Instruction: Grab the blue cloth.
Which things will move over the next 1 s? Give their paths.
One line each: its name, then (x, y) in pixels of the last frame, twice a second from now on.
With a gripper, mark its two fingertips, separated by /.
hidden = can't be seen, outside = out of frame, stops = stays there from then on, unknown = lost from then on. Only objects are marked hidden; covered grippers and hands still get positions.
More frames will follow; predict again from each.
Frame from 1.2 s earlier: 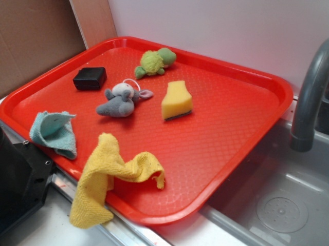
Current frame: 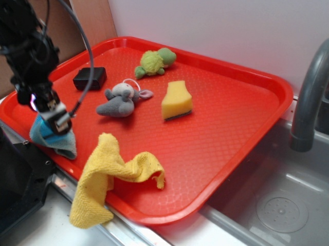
robot's right gripper: (41, 103)/(62, 118) (56, 133)/(75, 150) (47, 130)/(56, 138)

